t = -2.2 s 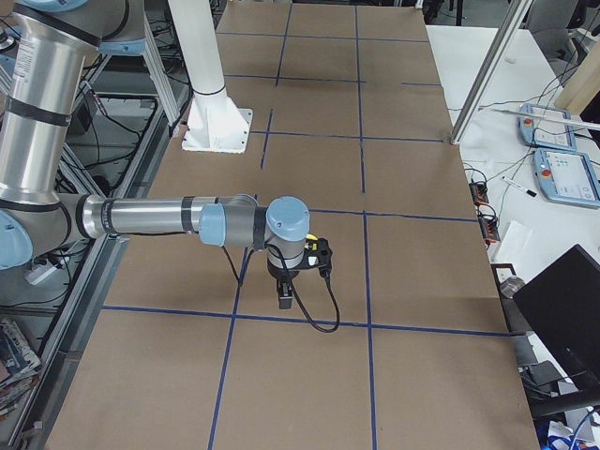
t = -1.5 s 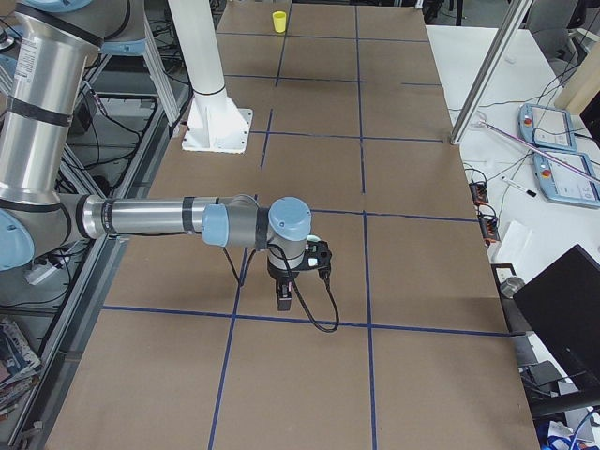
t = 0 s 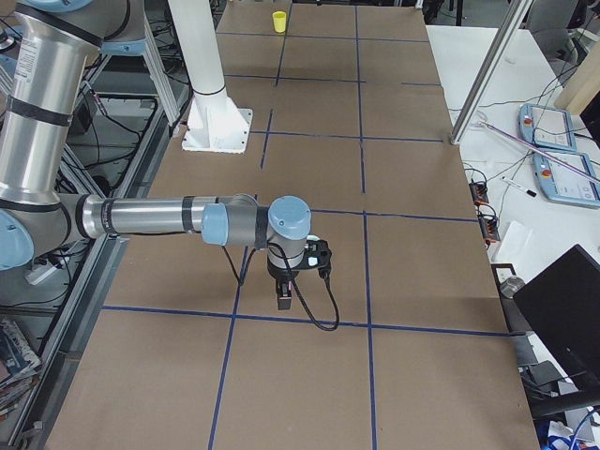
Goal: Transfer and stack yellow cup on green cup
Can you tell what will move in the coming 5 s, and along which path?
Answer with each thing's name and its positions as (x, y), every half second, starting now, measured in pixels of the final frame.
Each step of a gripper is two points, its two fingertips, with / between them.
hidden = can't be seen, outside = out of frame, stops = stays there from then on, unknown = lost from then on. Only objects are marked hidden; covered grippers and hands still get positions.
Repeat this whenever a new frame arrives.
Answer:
robot's left gripper: outside/(317, 4) (315, 7)/(318, 17) (310, 14)/(317, 25) (302, 18)/(313, 26) (289, 18)/(303, 24) (274, 22)/(289, 25) (269, 23)/(284, 23) (269, 21)/(284, 22) stops

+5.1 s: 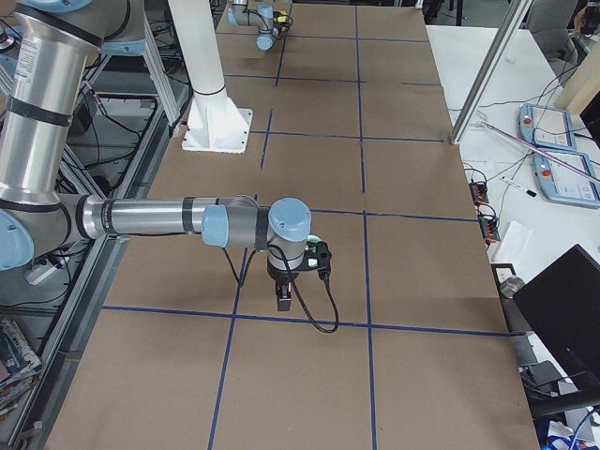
yellow cup: (279, 22) (282, 15) (283, 10) hidden hidden hidden hidden hidden hidden (401, 10) (394, 25)
robot's left gripper: (274, 18)/(284, 19) (274, 10)/(284, 12) (282, 3)/(292, 6) outside outside outside outside outside outside outside/(400, 1) (401, 30)/(401, 38)
robot's right gripper: (280, 274)/(282, 306) (280, 274)/(282, 305) (280, 275)/(282, 306) (279, 276)/(281, 307) (279, 276)/(281, 307) (279, 276)/(281, 307) (279, 276)/(281, 307) (284, 271)/(286, 302) (304, 250)/(308, 281) (325, 221)/(330, 250) (346, 183)/(349, 210)

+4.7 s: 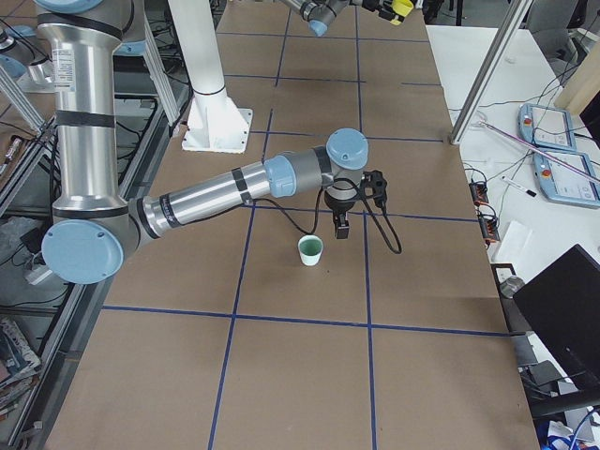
yellow cup: (401, 10) (388, 38) (378, 61) (371, 74) (364, 88) stops
robot's left gripper: (404, 11)/(402, 18) (395, 41)/(395, 50) (381, 62)/(383, 71) (372, 81)/(374, 90) (368, 91)/(370, 101) stops
robot's right gripper: (335, 205)/(339, 234) (351, 165)/(353, 192) (365, 131)/(365, 155) (374, 100)/(374, 122) (387, 78)/(387, 97) (376, 78)/(377, 93) (366, 85)/(368, 98) (364, 87)/(367, 99) (366, 89)/(369, 100) (366, 89)/(368, 99) (366, 94)/(366, 96)

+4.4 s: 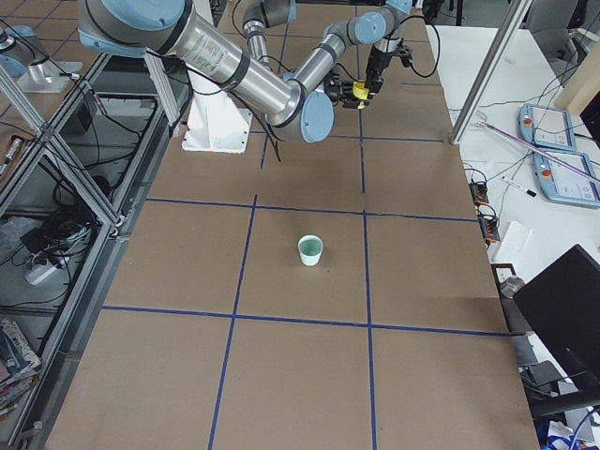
yellow cup: (361, 94) (362, 93) (363, 92) (368, 87) (384, 73) (390, 71) (373, 103) (357, 134) (332, 179) (311, 219) (310, 233)
robot's left gripper: (367, 92)/(369, 102) (367, 92)/(369, 102) (367, 92)/(369, 102) (365, 90)/(367, 104) (363, 90)/(366, 105) (364, 88)/(364, 104) (379, 72)/(376, 86) (382, 53)/(379, 67) (363, 35)/(362, 46) (356, 36)/(354, 46) (355, 36)/(354, 47)
robot's right gripper: (366, 89)/(369, 99) (365, 93)/(367, 98) (366, 94)/(366, 94) (367, 92)/(367, 93) (380, 76)/(380, 76) (397, 70)/(398, 70) (382, 108)/(382, 109) (361, 135)/(361, 136) (335, 181)/(336, 182) (315, 226)/(315, 227) (314, 241)/(314, 242)

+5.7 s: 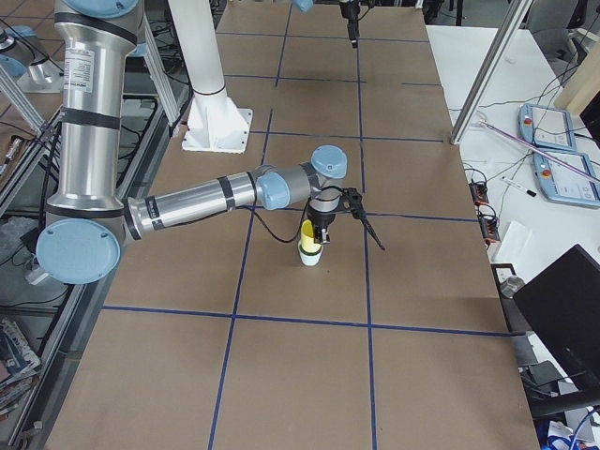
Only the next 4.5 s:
robot's left gripper: (355, 36)/(354, 47) (355, 36)/(354, 46) (352, 37)/(350, 47) (356, 15)/(350, 25) outside outside outside stops
robot's right gripper: (316, 241)/(317, 242) (317, 242)/(318, 246) (310, 241)/(317, 265) (297, 264)/(303, 292) (287, 271)/(290, 301) (287, 261)/(287, 292) stops

